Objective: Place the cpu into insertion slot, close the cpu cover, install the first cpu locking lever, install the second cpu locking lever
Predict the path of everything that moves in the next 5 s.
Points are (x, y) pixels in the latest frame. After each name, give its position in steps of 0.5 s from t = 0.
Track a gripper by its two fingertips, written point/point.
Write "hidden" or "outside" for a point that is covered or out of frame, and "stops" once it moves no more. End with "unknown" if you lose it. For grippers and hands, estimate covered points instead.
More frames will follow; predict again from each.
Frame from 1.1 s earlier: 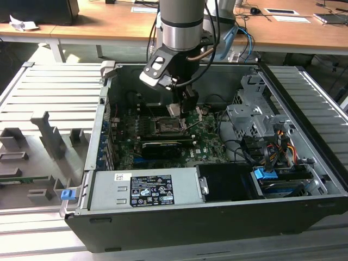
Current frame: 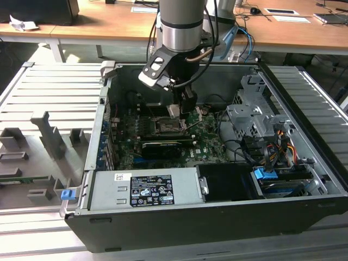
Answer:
silver CPU chip: (176, 110) (176, 111) (176, 111) (176, 111) (175, 112) (175, 113) (173, 115) (171, 116) (170, 115) (169, 117) (168, 118)
gripper: (183, 120)/(178, 108) (183, 120)/(178, 108) (183, 120)/(178, 108) (183, 121)/(178, 109) (182, 121)/(178, 109) (182, 123)/(178, 111) (178, 125)/(175, 113) (176, 127)/(173, 115) (175, 125)/(173, 113) (172, 125)/(170, 114) (171, 128)/(170, 116)

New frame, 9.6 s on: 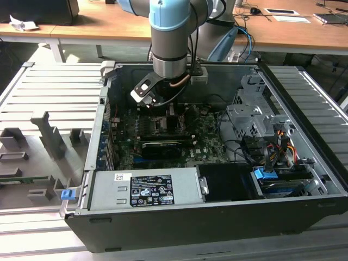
gripper: (171, 133)/(170, 120) (171, 133)/(170, 122) (171, 133)/(170, 121) (171, 133)/(170, 120) (171, 131)/(170, 118) (171, 129)/(170, 120) (171, 124)/(171, 124) stops

